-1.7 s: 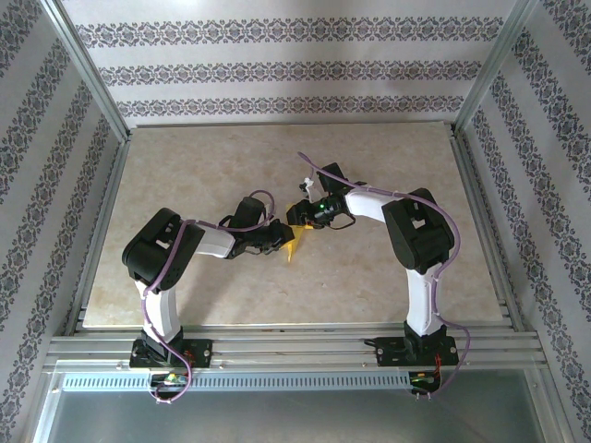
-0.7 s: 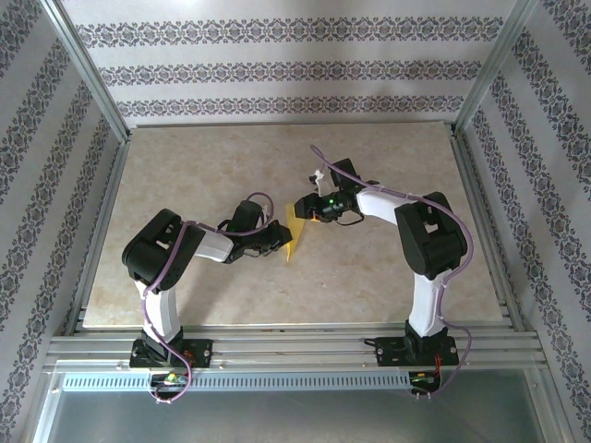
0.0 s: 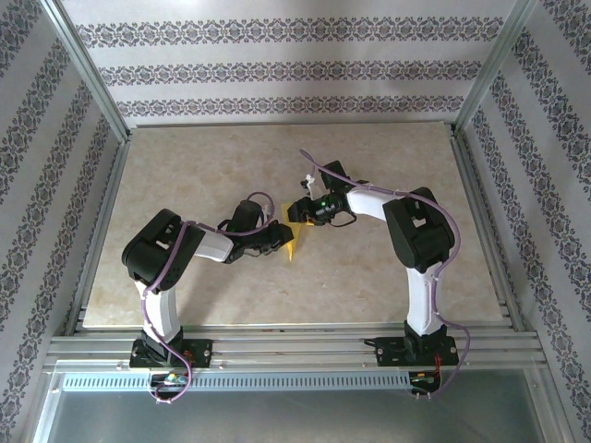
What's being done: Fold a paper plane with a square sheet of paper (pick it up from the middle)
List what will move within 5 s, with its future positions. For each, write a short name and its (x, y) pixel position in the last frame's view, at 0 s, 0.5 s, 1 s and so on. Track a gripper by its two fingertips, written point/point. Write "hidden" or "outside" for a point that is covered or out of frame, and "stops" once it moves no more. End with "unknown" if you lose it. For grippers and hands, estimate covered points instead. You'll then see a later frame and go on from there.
robot's left gripper: (292, 239)/(294, 237) (292, 239)/(293, 238) (291, 239)/(293, 238) (280, 244)/(285, 241) (278, 239)/(285, 236) (283, 237)/(288, 235) (283, 240)/(287, 239) stops
robot's right gripper: (288, 220)/(298, 222) (285, 221)/(295, 223) (285, 222)/(296, 224) (290, 221)/(302, 225) (292, 219)/(305, 226) (290, 217)/(302, 225) (289, 217)/(301, 225) (289, 217)/(301, 226) (293, 212)/(306, 223) (311, 203)/(328, 209) (308, 201)/(326, 196)

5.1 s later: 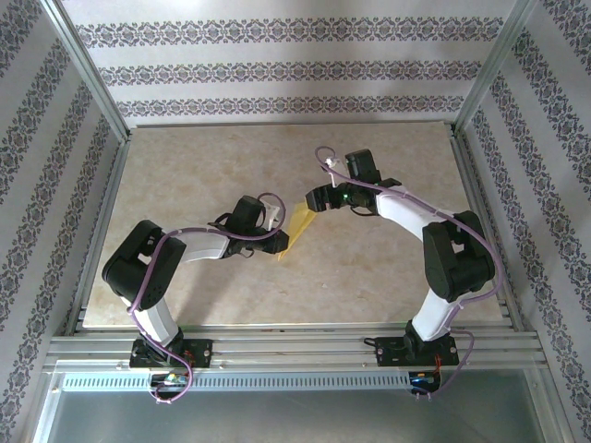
yellow folded paper: (298, 223) (305, 226) (305, 226) (303, 228) (299, 230) (298, 231) (297, 232) (295, 234) stops
robot's left gripper: (286, 242)/(289, 243) (284, 236)/(292, 241) (285, 235)/(294, 242) (281, 233)/(289, 237) (281, 234)/(286, 236) (281, 234)/(285, 235) (281, 234)/(285, 235) (252, 224)/(264, 226) (272, 231)/(282, 241) (283, 236)/(290, 246) (283, 241)/(288, 248)
robot's right gripper: (308, 200)/(326, 194) (308, 195)/(325, 192) (314, 196)/(335, 189) (322, 222)/(337, 199) (315, 246)/(319, 224) (309, 249)/(309, 231) (309, 240)/(309, 237) (305, 236)/(305, 236) (308, 241)/(308, 241) stops

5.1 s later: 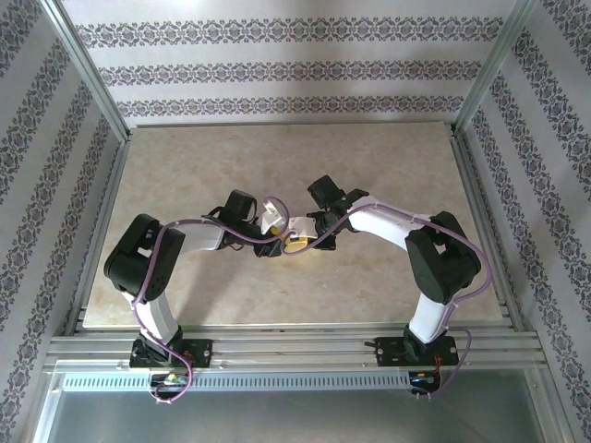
yellow folded paper: (292, 237) (293, 237) (298, 234) (301, 230) (298, 228) (296, 224) (294, 223) stops
robot's right gripper: (308, 244)/(308, 243) (308, 244)/(308, 242) (313, 234)/(314, 224) (316, 216)/(326, 209) (309, 218)/(317, 221) (298, 224)/(304, 228) (288, 222)/(294, 225) (286, 223)/(292, 226) (284, 223)/(290, 227) (285, 219)/(291, 222) (291, 213)/(297, 216)

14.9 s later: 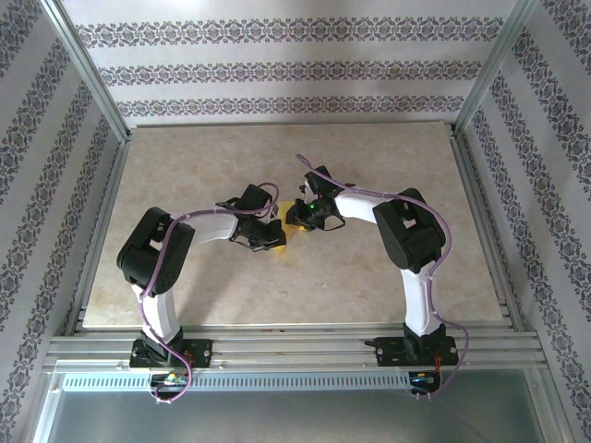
robot's left gripper: (284, 246)/(285, 245) (288, 249)/(289, 248) (288, 250)/(289, 250) (288, 256)/(289, 255) (285, 262)/(286, 262) (285, 245)/(285, 245) (282, 247)/(283, 247) stops
robot's right gripper: (288, 224)/(293, 227) (288, 225)/(293, 227) (289, 225)/(293, 227) (289, 225)/(293, 227) (289, 226)/(293, 227) (289, 226)/(293, 227) (289, 224)/(292, 226) (290, 226)/(290, 226) (286, 235)/(286, 235) (292, 218)/(292, 218) (299, 200)/(299, 201)

